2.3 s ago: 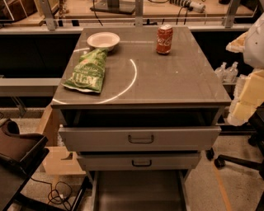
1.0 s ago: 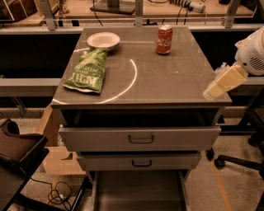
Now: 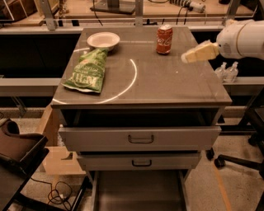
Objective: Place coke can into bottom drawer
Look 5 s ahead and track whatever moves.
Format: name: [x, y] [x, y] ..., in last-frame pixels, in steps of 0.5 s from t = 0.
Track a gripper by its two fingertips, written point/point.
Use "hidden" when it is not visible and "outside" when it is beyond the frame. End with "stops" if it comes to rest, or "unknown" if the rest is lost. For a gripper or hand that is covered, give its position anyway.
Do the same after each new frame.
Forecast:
robot gripper with yellow fingers: [184, 59]/[202, 47] [182, 51]/[202, 40] [177, 51]/[197, 40] [166, 43]/[185, 35] [158, 37]/[176, 30] [152, 35]/[169, 28] [147, 34]/[163, 28] [145, 35]/[162, 28] [144, 37]/[161, 29] [143, 38]/[162, 29] [145, 37]/[162, 31]

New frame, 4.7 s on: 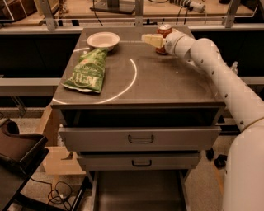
red coke can: [163, 40] [159, 39] [157, 39] [156, 39] [156, 36] [159, 29] [167, 16] [174, 13] [179, 17] [182, 41] [184, 65]
robot gripper with yellow fingers: [143, 38]/[163, 30] [147, 36]/[162, 31] [148, 36]/[161, 32] [147, 36]/[161, 32] [147, 33]/[161, 29] [150, 26]/[164, 22] [157, 12]/[172, 7] [161, 10]/[179, 4] [165, 15]/[185, 8] [167, 39]/[189, 31] [168, 63]/[193, 54]

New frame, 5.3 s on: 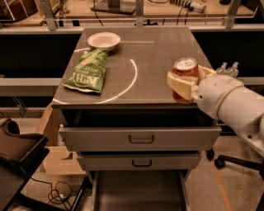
red coke can: [185, 81] [194, 96] [203, 112] [208, 130] [207, 152] [202, 171] [198, 174] [183, 181] [168, 188] [157, 190] [147, 192]
robot gripper with yellow fingers: [170, 79]/[196, 69] [179, 94]/[204, 85] [188, 109]/[213, 100] [195, 127]/[219, 118] [195, 151]/[216, 141] [191, 171]/[209, 160] [187, 175]/[204, 162] [173, 183]/[188, 170] [160, 190]/[172, 178] [149, 192]/[161, 180] [139, 194]/[150, 182]

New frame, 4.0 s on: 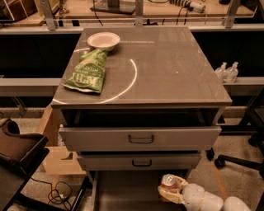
red coke can: [168, 188] [157, 190] [147, 192] [136, 194] [127, 195] [121, 196] [118, 196] [115, 197] [113, 199] [112, 201] [112, 201]
robot gripper with yellow fingers: [160, 190]/[172, 178] [149, 192]/[161, 180] [139, 194]/[150, 182] [128, 197]/[139, 185] [120, 199]/[130, 186] [115, 200]/[123, 187] [111, 201]/[120, 188] [108, 202]/[117, 189] [107, 204]/[115, 191] [106, 205]/[114, 192] [105, 205]/[114, 192]

